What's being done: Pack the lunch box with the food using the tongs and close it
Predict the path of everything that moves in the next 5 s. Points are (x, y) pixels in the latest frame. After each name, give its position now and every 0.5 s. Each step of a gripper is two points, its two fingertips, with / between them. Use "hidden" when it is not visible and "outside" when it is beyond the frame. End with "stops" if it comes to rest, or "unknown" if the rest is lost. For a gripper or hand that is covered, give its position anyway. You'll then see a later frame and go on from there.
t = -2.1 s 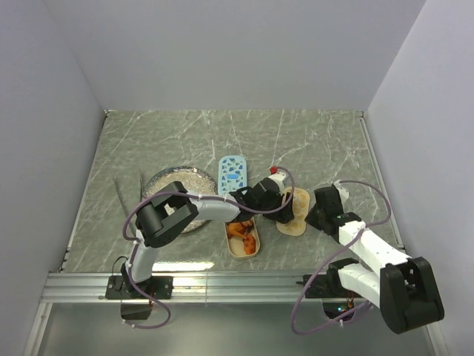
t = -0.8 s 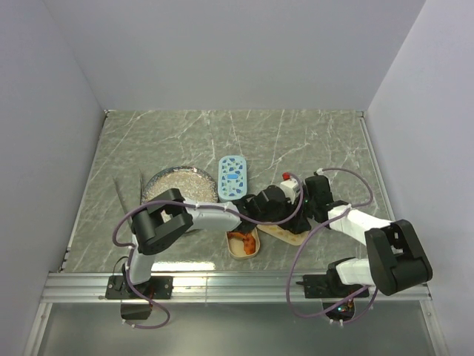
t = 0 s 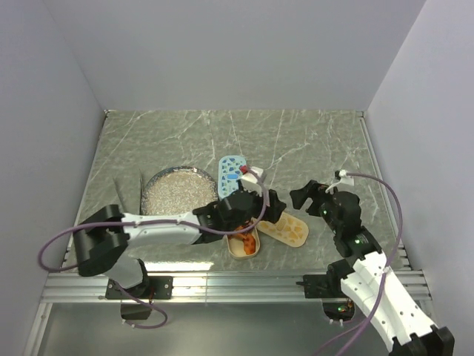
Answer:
orange patterned lid: (284, 228) (282, 227) (281, 226) (282, 223) (283, 207) (284, 195) (284, 191) (282, 188) (282, 187) (282, 188) (288, 198)
robot's left gripper: (265, 196)/(285, 205) (227, 187)/(248, 192) (211, 182)/(233, 183) (204, 187)/(226, 187) (203, 186)/(224, 187) (208, 183)/(228, 186) (246, 150)/(264, 160) (272, 153)/(286, 163) (264, 164)/(281, 169) (266, 177)/(284, 180) (275, 196)/(292, 201)
robot's right gripper: (291, 192)/(311, 197) (275, 209)/(296, 211) (264, 242)/(286, 240) (258, 242)/(281, 241) (262, 219)/(284, 223) (262, 200)/(284, 207) (280, 200)/(300, 211) (286, 185)/(303, 199) (291, 177)/(308, 191) (292, 175)/(308, 189) (291, 172)/(306, 187)

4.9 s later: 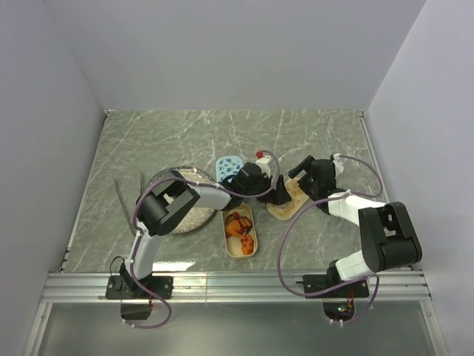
robot's left gripper: (274, 194)/(290, 199) (275, 197)/(292, 202) (276, 198)/(291, 204) (277, 200)/(290, 206) (274, 196)/(287, 202) (272, 192)/(286, 198) (273, 191)/(286, 197) (274, 193)/(286, 199) (274, 195)/(285, 201) (275, 205)/(286, 211) (287, 231)/(296, 238)
robot's right gripper: (291, 172)/(306, 187) (304, 177)/(318, 192) (299, 193)/(313, 209) (291, 195)/(304, 210) (287, 188)/(300, 201) (287, 195)/(296, 201) (284, 205)/(291, 208) (287, 201)/(294, 205) (290, 201)/(295, 205) (291, 193)/(296, 197) (278, 195)/(279, 196)

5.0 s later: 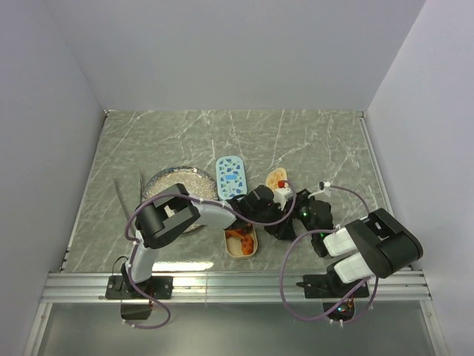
orange patterned lid: (281, 194) (303, 181) (293, 193) (266, 212) (250, 220) (241, 225) (239, 227) (239, 229) (238, 230) (237, 234) (237, 235)
robot's left gripper: (287, 231)/(296, 238) (287, 208)/(297, 217) (234, 175)/(252, 185) (212, 195)/(230, 200) (208, 203)/(224, 206) (209, 204)/(225, 207) (214, 211)/(230, 214) (219, 215)/(235, 217) (223, 213)/(239, 215) (218, 210)/(236, 211) (217, 211)/(236, 213)
robot's right gripper: (278, 195)/(280, 196) (298, 184)/(299, 184) (295, 198)/(297, 199) (267, 220)/(269, 220) (257, 219)/(258, 219) (245, 230)/(246, 230) (243, 230)/(244, 230) (241, 232)/(243, 233) (240, 233)/(241, 233) (238, 237)/(240, 237) (239, 242)/(247, 244)

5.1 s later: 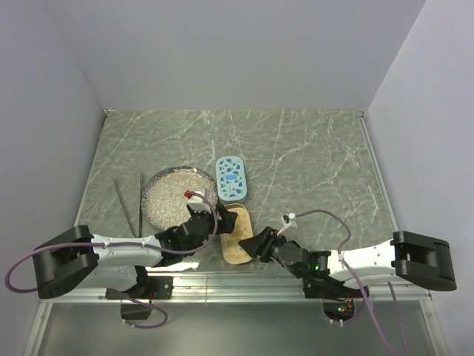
robot's left gripper: (217, 211)/(236, 213) (216, 212)/(235, 213) (216, 213)/(236, 214) (209, 208)/(229, 208) (206, 209)/(226, 209) (206, 209)/(226, 210) (205, 210)/(225, 210) (211, 220)/(219, 220) (213, 233)/(213, 233) (216, 243)/(216, 243) (220, 244)/(220, 244)
robot's right gripper: (239, 242)/(248, 244) (248, 242)/(259, 243) (253, 243)/(264, 243) (260, 257)/(260, 257) (258, 258)/(258, 258) (250, 256)/(250, 256) (251, 256)/(251, 256) (257, 253)/(257, 253) (265, 228)/(265, 228) (259, 221)/(259, 221) (257, 220)/(257, 220)

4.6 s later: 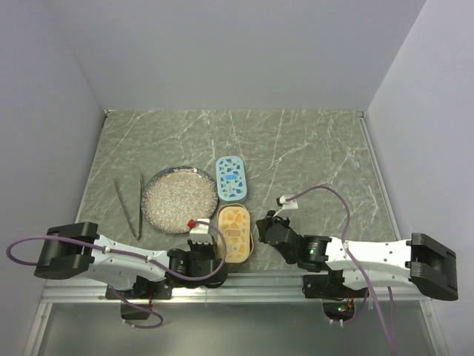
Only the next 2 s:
robot's left gripper: (216, 244)/(216, 244) (220, 244)/(220, 244) (209, 234)/(209, 234) (175, 176)/(175, 176) (142, 161)/(167, 149)
robot's right gripper: (258, 221)/(258, 221) (256, 220)/(256, 220) (263, 205)/(263, 205) (305, 170)/(305, 170) (310, 159)/(328, 164)

